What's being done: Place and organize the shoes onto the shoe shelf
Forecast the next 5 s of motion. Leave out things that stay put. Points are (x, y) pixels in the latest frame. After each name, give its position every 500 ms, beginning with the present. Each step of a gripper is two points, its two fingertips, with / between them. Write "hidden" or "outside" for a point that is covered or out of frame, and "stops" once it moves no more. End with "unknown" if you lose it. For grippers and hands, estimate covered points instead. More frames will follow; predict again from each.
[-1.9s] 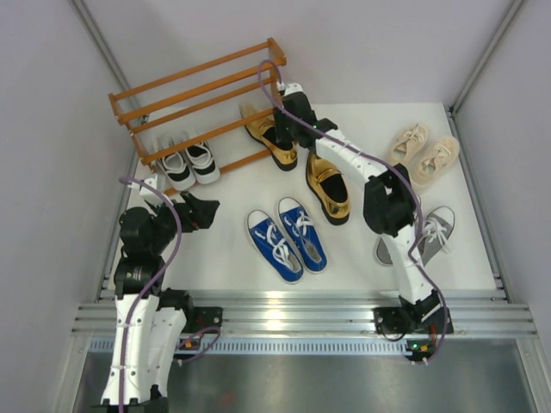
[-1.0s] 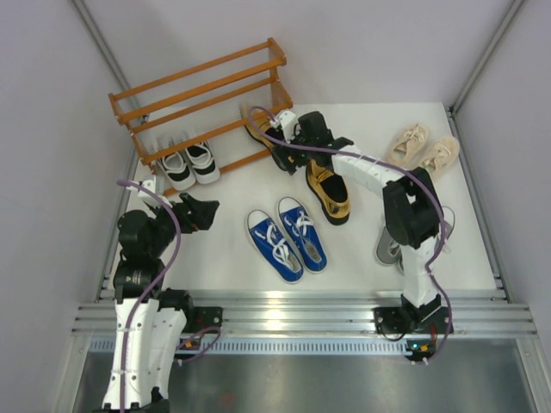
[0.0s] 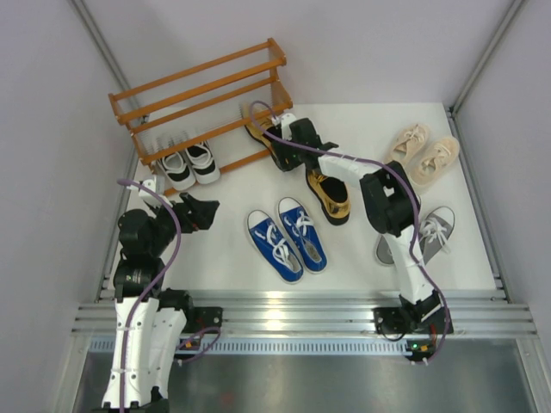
right gripper: (275, 155)/(285, 170) (274, 150)/(283, 164) (272, 145)/(281, 158) (270, 140)/(279, 152) (265, 142)/(275, 156) (262, 145)/(271, 159) (262, 145)/(271, 159) (262, 145)/(271, 160) (262, 145)/(271, 160) (261, 145)/(270, 161) (267, 144)/(279, 167)

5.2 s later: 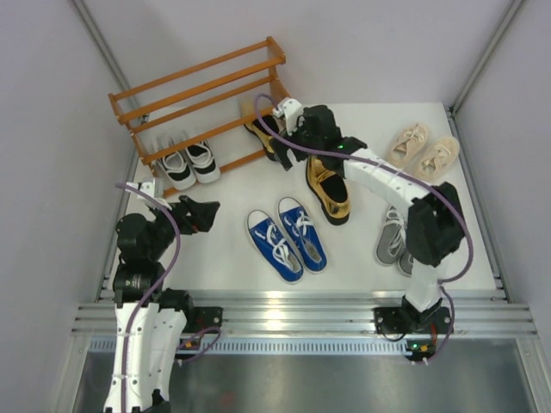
right gripper: (272, 144)/(288, 170) (300, 167)/(311, 196) (328, 191)/(335, 221) (330, 196)/(334, 225) (326, 195)/(329, 224) (330, 193)/(334, 222) (332, 193)/(339, 222) (328, 196)/(337, 225) (323, 199)/(334, 228) (322, 196)/(334, 224) (321, 193)/(334, 220)

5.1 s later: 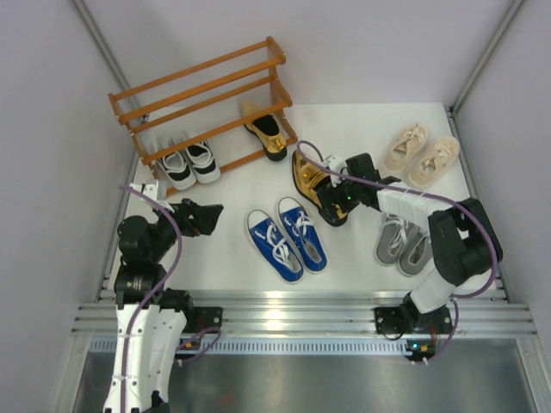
gold loafer with black sole: (319, 188) (323, 188) (326, 189) (326, 192) (326, 195) (326, 199) (326, 202) (325, 201) (324, 199) (317, 196) (303, 191)
left gripper: (224, 206)/(188, 199) (224, 206)/(188, 199) (224, 206)/(188, 199) (233, 207)/(198, 193) (245, 207)/(211, 185) (276, 201)/(257, 177) (310, 193)/(308, 171) (320, 195)/(326, 176) (320, 202)/(327, 186) (312, 201)/(321, 187) (297, 196)/(307, 182)
right gripper: (321, 192)/(334, 219) (327, 189)/(339, 217) (333, 187)/(344, 214) (338, 187)/(344, 215) (345, 188)/(344, 216) (346, 191)/(345, 218) (346, 193)/(345, 220) (351, 197)/(351, 226) (359, 200)/(359, 233) stops

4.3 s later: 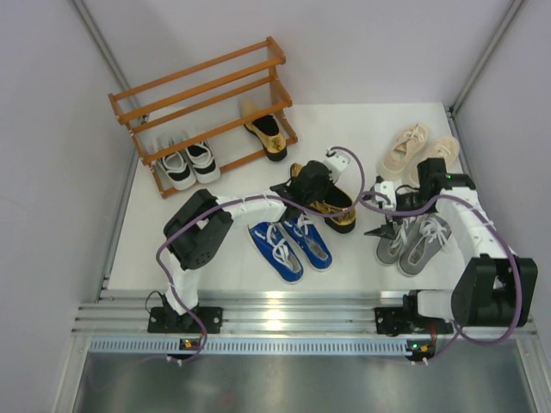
gold loafer with black sole: (324, 198) (309, 193) (295, 189) (279, 184) (258, 177) (247, 167) (245, 154) (243, 147) stops
left gripper: (319, 204)/(328, 189) (304, 198)/(314, 184) (289, 193)/(300, 179) (273, 187)/(285, 173) (254, 179)/(266, 166) (244, 168)/(256, 157) (242, 157)/(254, 148) (240, 151)/(253, 143) stops

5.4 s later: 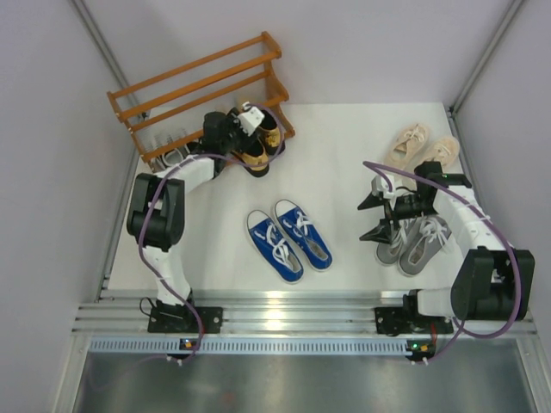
left gripper: (240, 152)/(249, 138) (240, 151)/(244, 123) (220, 173)/(204, 160) (199, 197)/(164, 198) (195, 197)/(160, 201) (193, 198)/(158, 202) stops
right gripper: (357, 208)/(359, 238) (355, 210)/(359, 241) (307, 200)/(322, 209) (259, 190)/(284, 177) (255, 188)/(280, 176) (255, 185)/(277, 175) (254, 182)/(273, 174) (252, 179)/(270, 172) stops

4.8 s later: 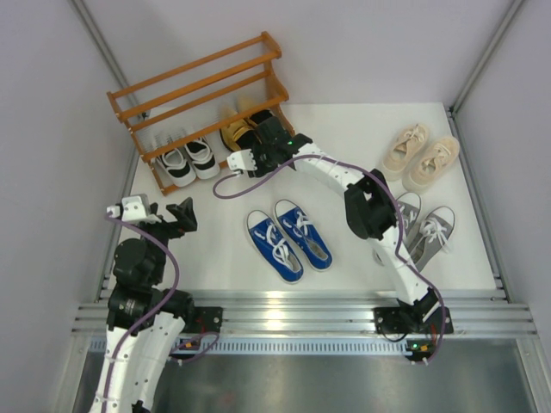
gold loafer with black sole: (242, 139) (242, 138) (241, 136) (241, 135) (239, 129) (238, 126) (237, 125) (238, 132) stops
left gripper: (191, 198)/(156, 203) (191, 198)/(156, 203) (191, 198)/(156, 203) (191, 198)/(156, 203) (191, 198)/(156, 203) (191, 198)/(156, 203) (191, 198)/(156, 203) (191, 198)/(156, 203) (201, 191)/(166, 193) (225, 175)/(190, 168) (242, 152)/(210, 139)
right gripper: (251, 176)/(268, 170) (250, 176)/(267, 170) (249, 175)/(266, 169) (248, 175)/(265, 169) (246, 169)/(263, 163) (245, 169)/(262, 162) (243, 165)/(260, 159) (240, 157)/(259, 153) (255, 158)/(278, 157) (296, 170)/(321, 178) (325, 186)/(350, 196)

